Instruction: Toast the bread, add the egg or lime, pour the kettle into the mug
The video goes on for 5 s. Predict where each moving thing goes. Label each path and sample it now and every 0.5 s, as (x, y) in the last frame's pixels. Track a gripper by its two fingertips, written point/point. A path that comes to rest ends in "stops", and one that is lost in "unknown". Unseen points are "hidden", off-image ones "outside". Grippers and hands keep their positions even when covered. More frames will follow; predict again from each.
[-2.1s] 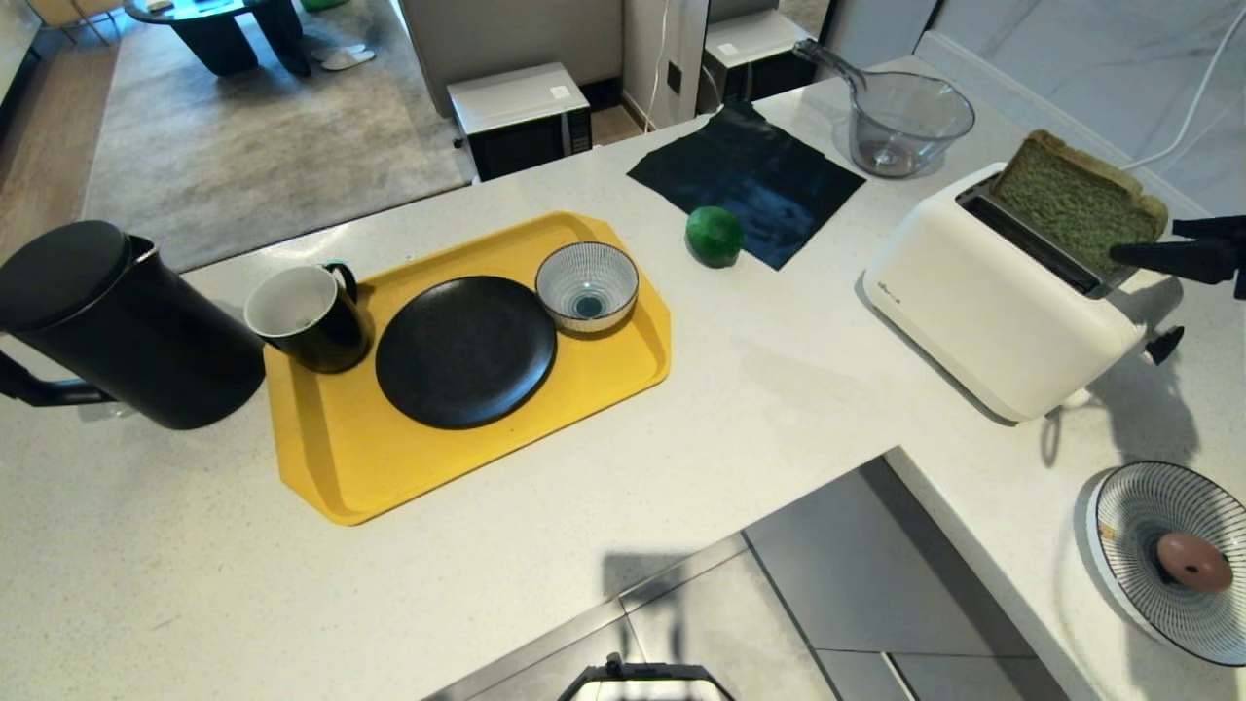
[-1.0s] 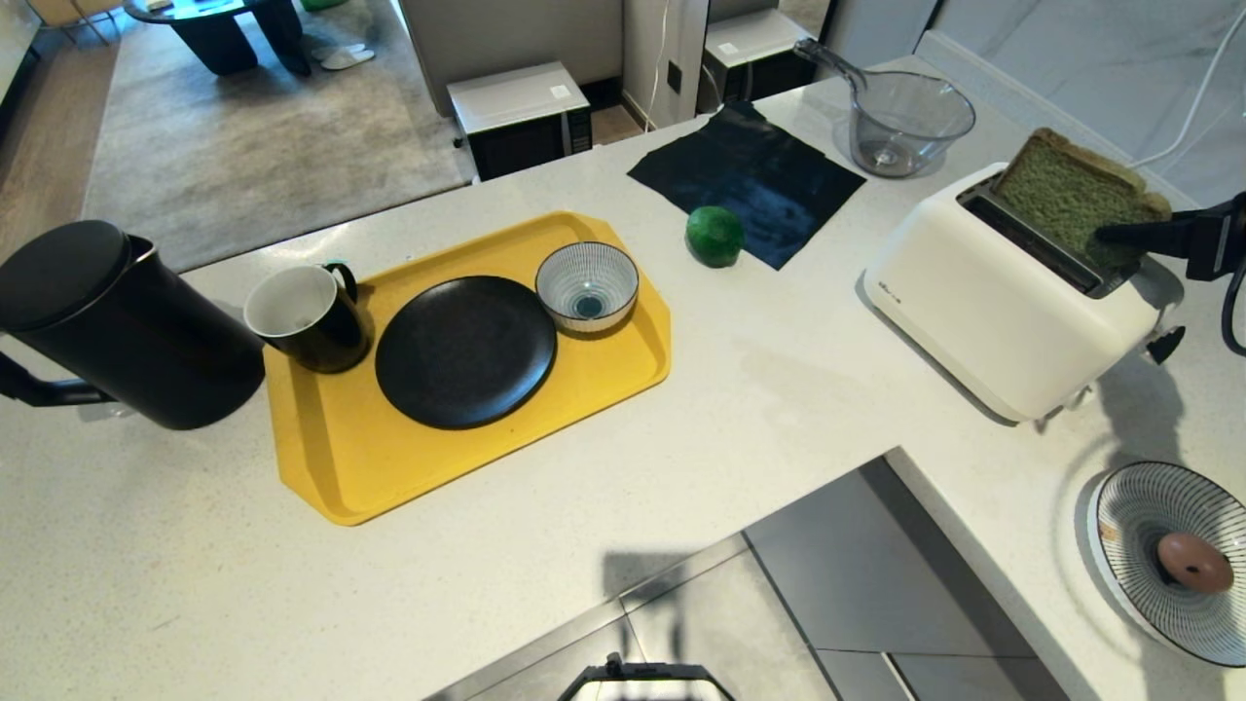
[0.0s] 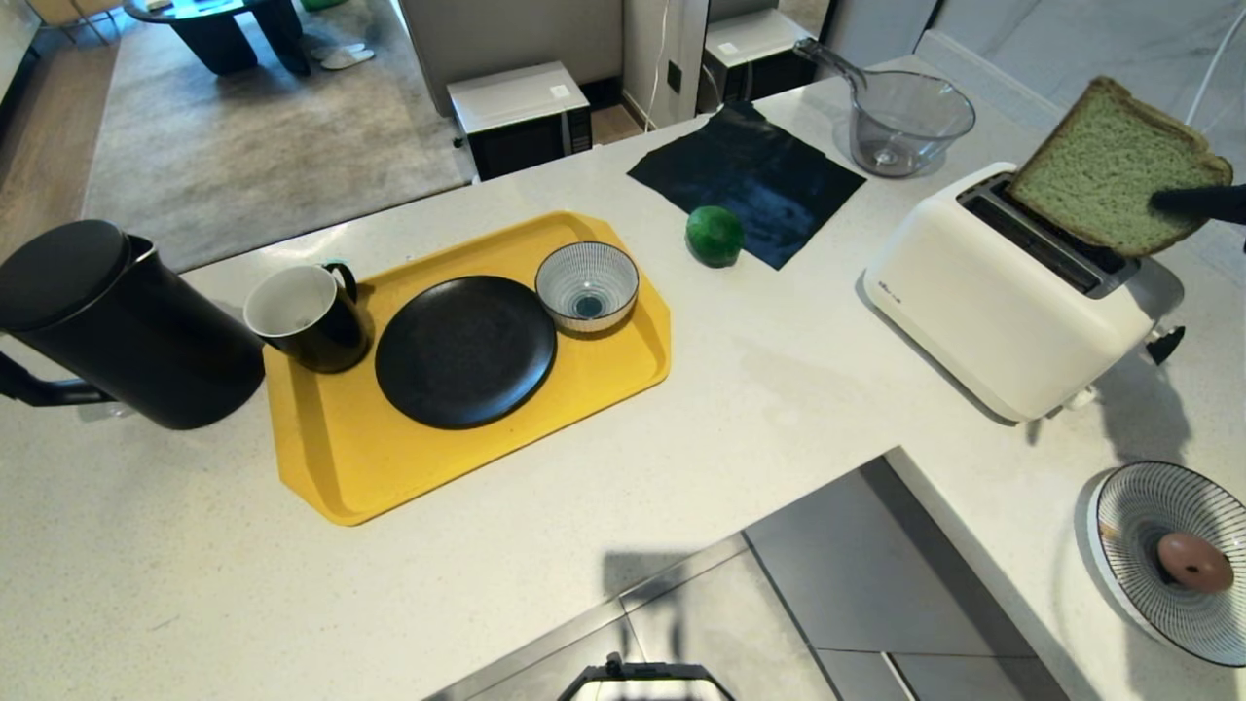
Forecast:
green bread slice: (1118, 169) (1188, 63) (1244, 0) (1242, 6) hidden hidden hidden hidden hidden (1211, 23) (1134, 68)
robot's right gripper: (1162, 204)/(1165, 204) outside outside outside outside outside outside outside outside outside (1230, 92)/(1234, 91)

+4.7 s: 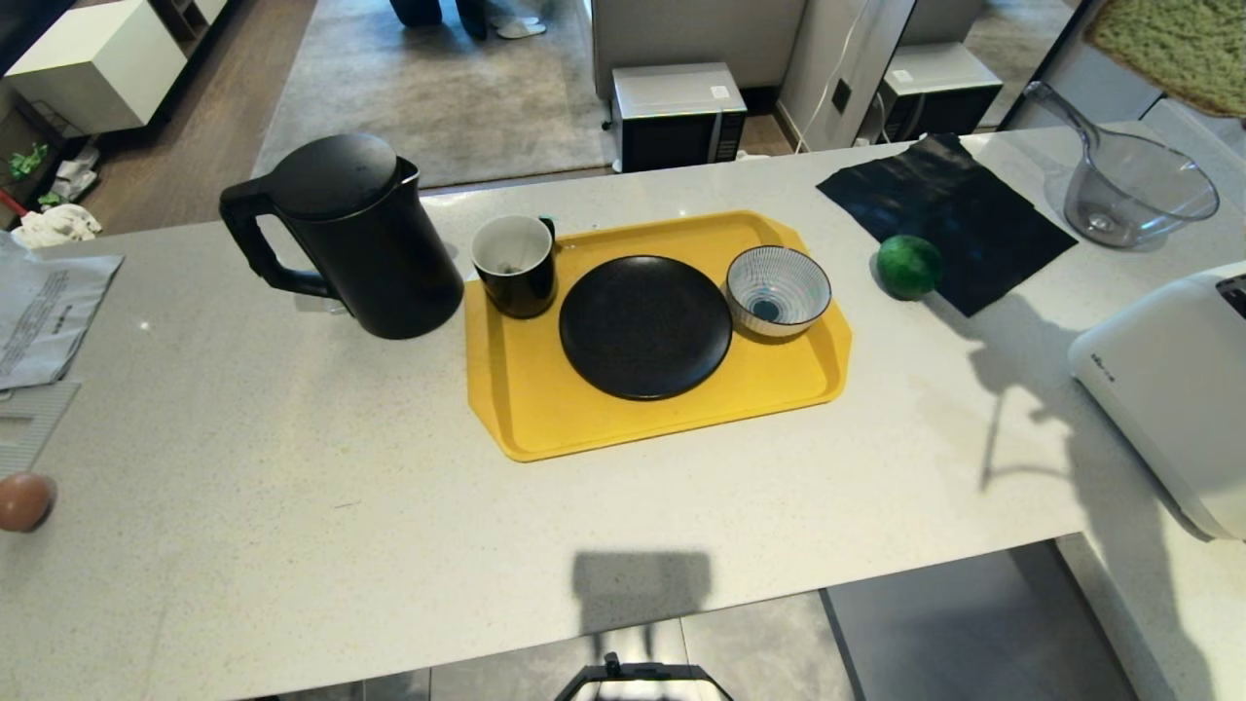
green bread slice: (1211, 23) (1063, 108) (860, 206) (743, 279) (690, 315) (651, 322) (627, 327) (642, 333) (648, 335) (653, 340) (663, 344)
robot's right gripper: outside (1123, 141)/(1127, 139) (894, 228)/(898, 225) (761, 297)/(766, 295) (721, 333)/(726, 331) (669, 343)/(673, 341) (639, 342)/(644, 340) (608, 351)/(657, 328) (604, 353)/(678, 319) (578, 347)/(658, 305) (550, 348)/(630, 298)

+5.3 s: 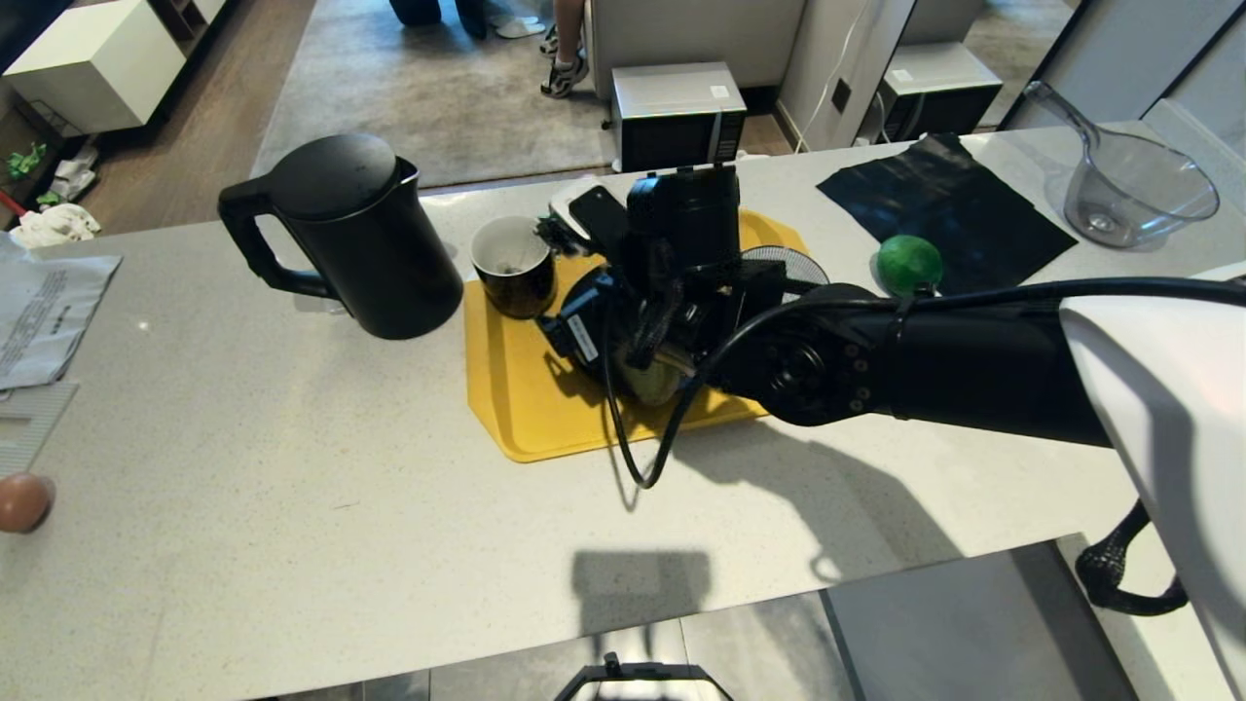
robot's right gripper: (542, 320)/(624, 265) (536, 314)/(619, 258) (527, 293)/(614, 236) (543, 218)/(646, 164) (644, 85)/(697, 63) outside outside outside stops

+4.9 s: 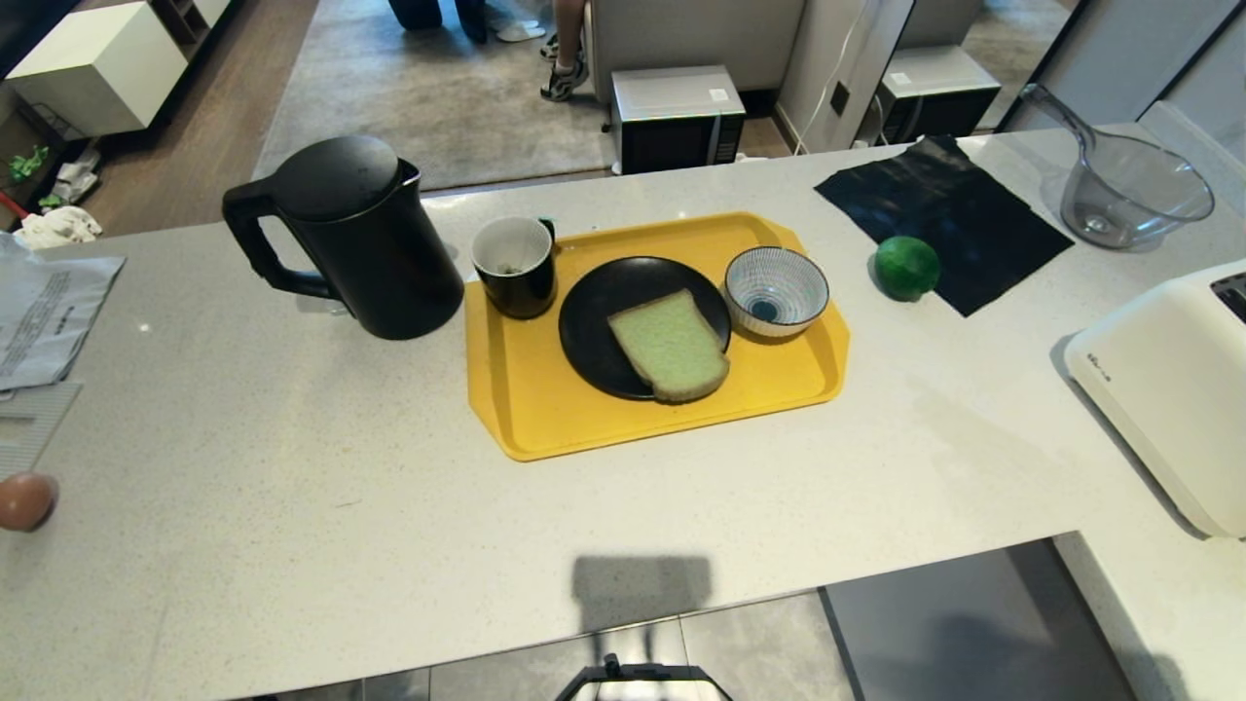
green bread slice: (670, 347) (670, 347) (670, 347) (670, 347) (670, 347) (670, 347) (670, 347) (670, 347) (670, 347) (647, 348) (599, 351)

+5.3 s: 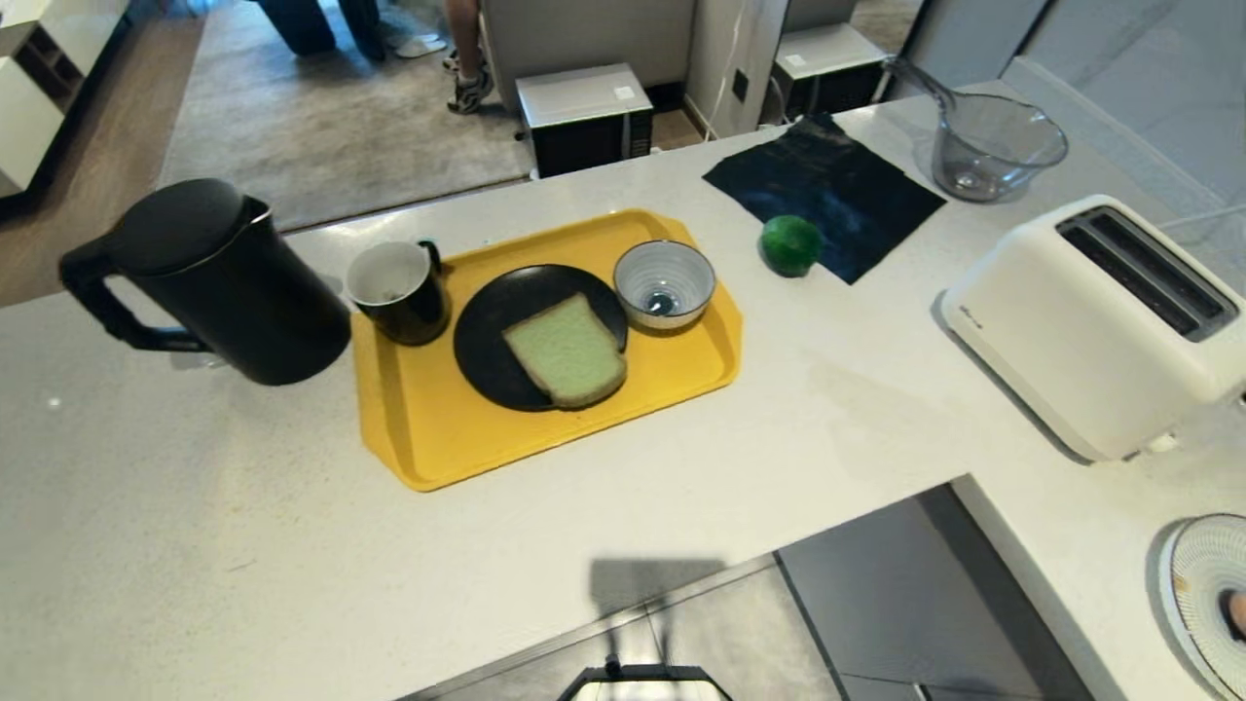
green bread slice: (567, 352) (379, 401) (272, 448) (259, 454) stops
robot's right gripper: outside outside outside outside outside outside outside (1240, 542)/(1241, 541) (1067, 426)/(1076, 409) (1067, 442)/(1086, 372) (1060, 456)/(1078, 370)

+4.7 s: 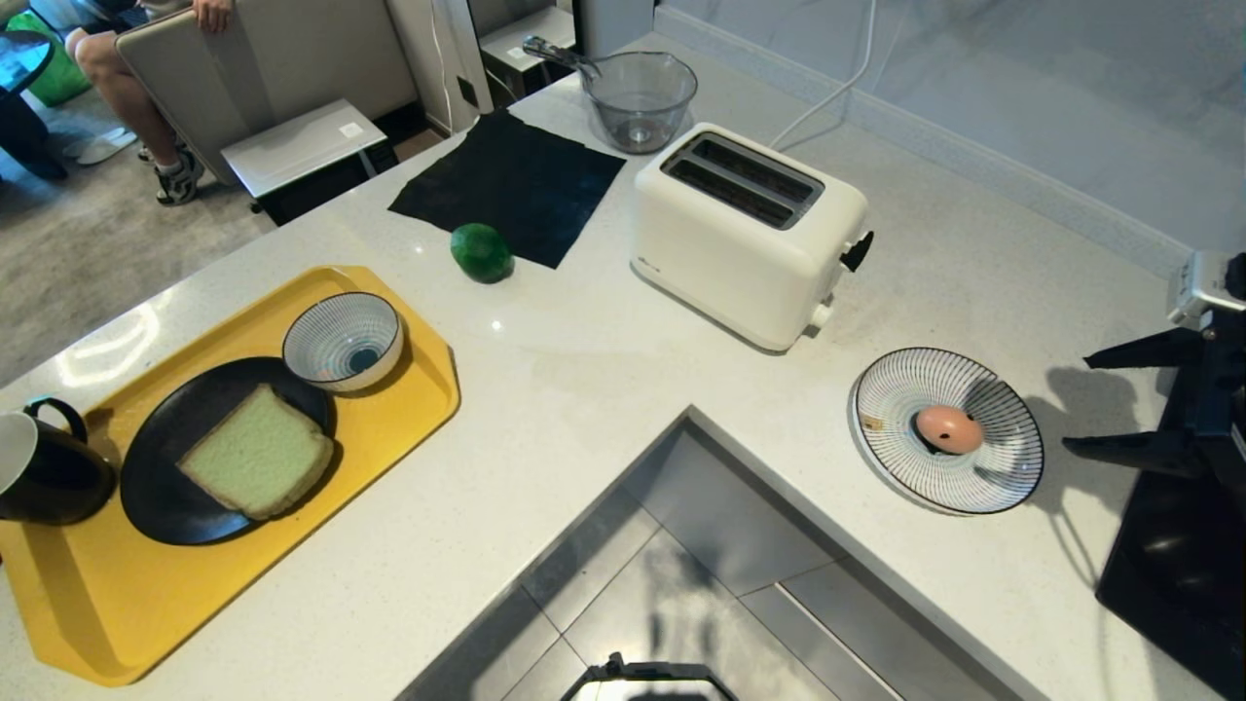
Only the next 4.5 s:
robot's right gripper: (1074, 451)/(1095, 370) (1039, 469)/(1052, 380) (991, 471)/(1007, 384) (981, 479)/(1008, 405) (964, 486)/(989, 411) (945, 479)/(974, 407) (936, 469)/(965, 398) (932, 466)/(962, 397) (932, 465)/(962, 395) (927, 455)/(959, 386)

